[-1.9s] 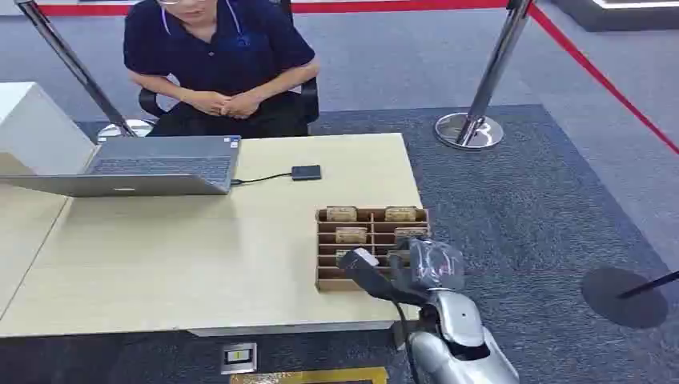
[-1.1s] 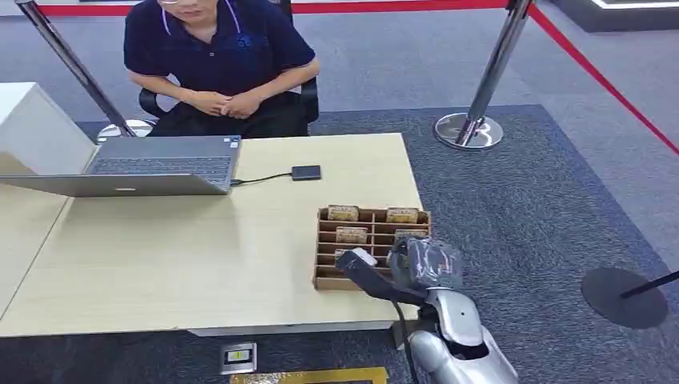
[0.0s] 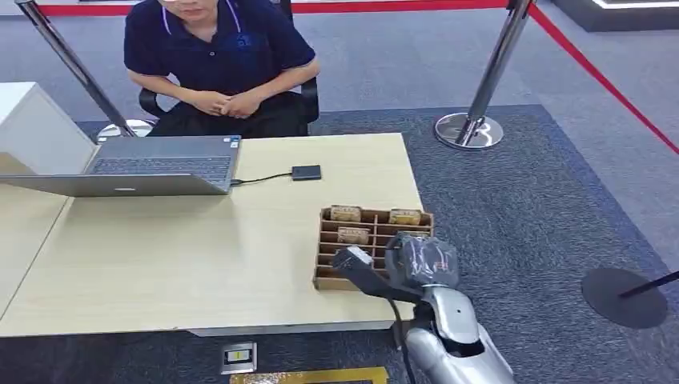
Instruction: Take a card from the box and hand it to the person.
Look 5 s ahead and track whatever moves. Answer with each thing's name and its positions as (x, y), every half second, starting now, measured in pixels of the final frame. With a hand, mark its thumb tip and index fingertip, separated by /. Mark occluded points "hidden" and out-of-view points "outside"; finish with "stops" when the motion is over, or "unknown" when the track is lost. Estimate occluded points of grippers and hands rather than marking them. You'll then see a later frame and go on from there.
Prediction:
five-fingered robot hand: (389, 254)/(396, 244) (390, 252)/(396, 243) (392, 250)/(397, 241) (397, 243)/(407, 225) (397, 254)/(429, 202) (404, 256)/(430, 213) (413, 250)/(417, 240) (410, 256)/(415, 240) (407, 259)/(416, 240) (406, 261)/(413, 244) (403, 260)/(409, 246)
human hand on the left: (231, 99)/(227, 109) (231, 99)/(227, 109) (231, 99)/(227, 109) (230, 100)/(228, 110) (225, 107)/(232, 116) (218, 113)/(225, 123) (217, 115)/(223, 124) (223, 111)/(226, 119) (223, 108)/(226, 115) (216, 112)/(219, 119) (214, 113)/(217, 121)
human hand on the right: (225, 102)/(222, 112) (225, 102)/(222, 112) (225, 102)/(222, 112) (237, 114)/(238, 125) (292, 176)/(306, 185) (310, 222)/(326, 218) (300, 210)/(319, 215) (182, 39)/(171, 40) outside outside outside

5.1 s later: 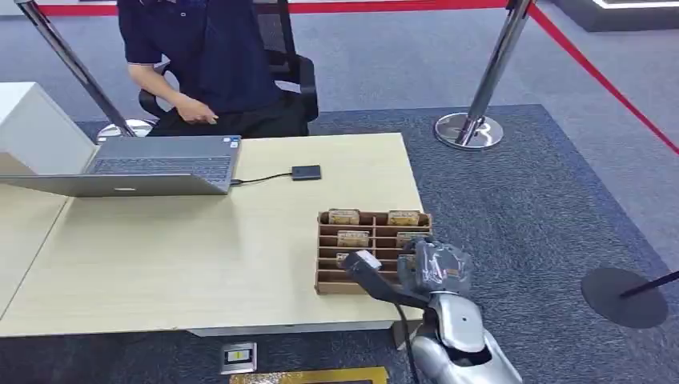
small tan printed card: (413, 262) (413, 262) (413, 262) (413, 262) (413, 262) (411, 262) (410, 261) (398, 250) (347, 204) (280, 174) (271, 194)
five-fingered robot hand: (402, 260)/(408, 246) (401, 261)/(407, 246) (404, 261)/(410, 249) (404, 263)/(410, 250) (403, 264)/(407, 254) (402, 263)/(406, 253) (400, 262)/(405, 253) (386, 252)/(392, 242) (342, 207)/(347, 198) (293, 176)/(292, 165) (286, 197)/(283, 185)
human hand on the left: (213, 114)/(216, 121) (214, 114)/(212, 120) (214, 114)/(212, 121) (207, 118)/(204, 125) (205, 125)/(202, 132) (205, 127)/(202, 133) (206, 128)/(203, 134) (205, 129)/(201, 135) stops
human hand on the right: outside outside (226, 80)/(221, 90) (229, 105)/(223, 112) (237, 109)/(232, 118) (239, 110)/(235, 119) (241, 111)/(237, 121) (237, 109)/(231, 118) (279, 168)/(291, 185) (296, 199)/(318, 214) (269, 192)/(281, 193)

